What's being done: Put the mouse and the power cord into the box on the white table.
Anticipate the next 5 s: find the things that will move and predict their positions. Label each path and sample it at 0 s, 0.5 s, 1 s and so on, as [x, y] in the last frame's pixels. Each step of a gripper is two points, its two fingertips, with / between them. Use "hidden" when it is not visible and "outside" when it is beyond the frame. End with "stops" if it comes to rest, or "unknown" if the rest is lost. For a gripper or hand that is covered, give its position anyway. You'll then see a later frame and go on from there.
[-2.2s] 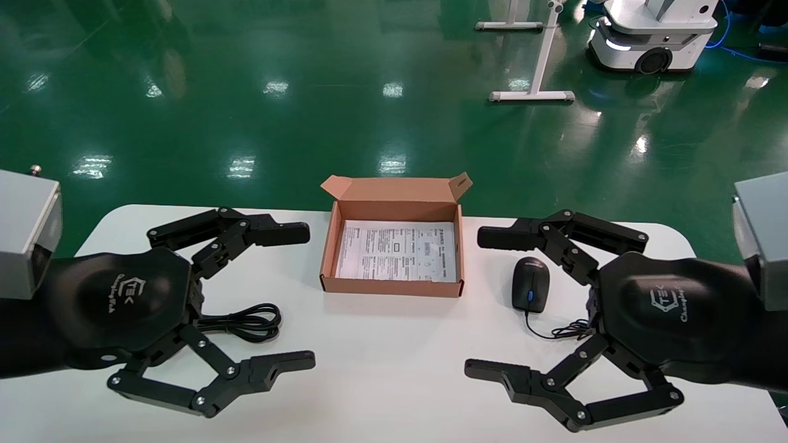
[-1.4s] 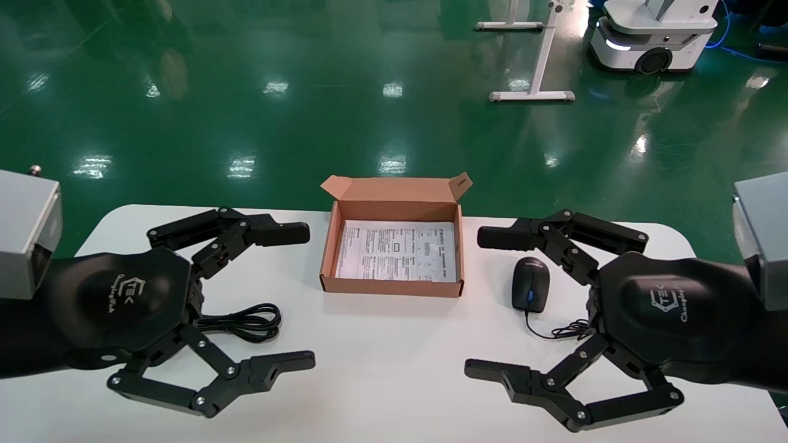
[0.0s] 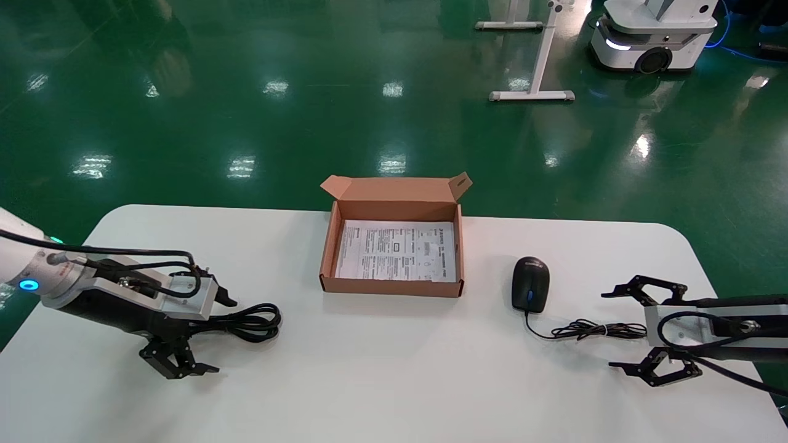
black wired mouse: [533, 288] [533, 288] [533, 288] [532, 288] [531, 287] [536, 275] [516, 230] [462, 202] [424, 236] [394, 263] [396, 264]
black bundled power cord: [224, 324] [224, 324] [224, 324] [224, 324] [225, 326] [229, 304] [250, 190] [274, 80] [277, 91] [287, 107] [327, 143]
robot's left gripper: [211, 359]/[228, 308] [202, 354]/[217, 304] [199, 357]/[213, 308] [203, 353]/[215, 312] [210, 343]/[216, 323] [220, 318]/[221, 312] [240, 176]/[240, 171] [290, 90]/[289, 85] [283, 104]/[282, 99] [271, 113]/[270, 108] [313, 153]/[313, 148]
robot's right gripper: [618, 355]/[611, 302] [604, 339]/[600, 289] [599, 337]/[598, 288] [596, 333]/[595, 292] [592, 322]/[591, 302] [596, 297]/[596, 291] [578, 159]/[579, 155] [465, 141]/[466, 136] [414, 193]/[414, 189] [401, 235]/[400, 231] [415, 224]/[415, 215]

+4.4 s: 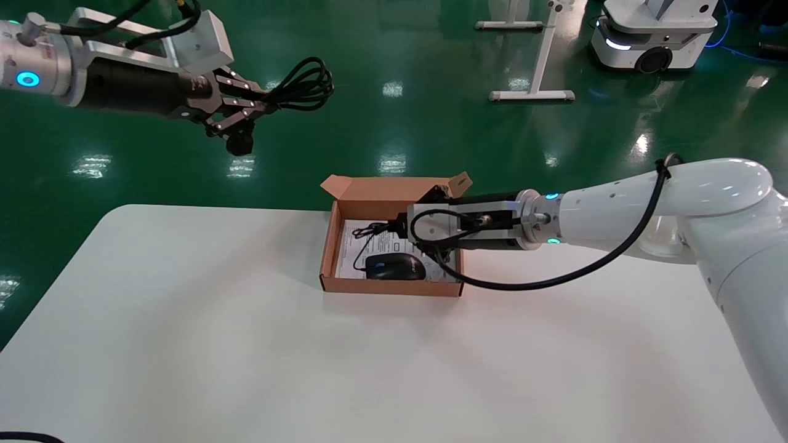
black bundled power cord: [280, 100] [319, 136] [358, 173] [398, 209] [401, 218] [405, 227] stops
robot's left gripper: [272, 110]/[270, 105] [298, 142]/[297, 137] [382, 200]/[382, 195] [386, 211]/[386, 207] [385, 212]/[385, 206] [393, 221]/[388, 200] [381, 230]/[367, 187] [349, 257]/[333, 192] [301, 335]/[299, 239] [291, 358]/[293, 253] [293, 351]/[294, 249]
robot's right gripper: [401, 230]/[401, 226] [404, 234]/[404, 227] [517, 177]/[521, 155] [623, 192]/[636, 152] [630, 200]/[649, 151] [593, 186]/[619, 136] [555, 187]/[583, 133] [520, 223]/[543, 159] [493, 329]/[502, 235] [491, 368]/[494, 261] [492, 355]/[496, 253]

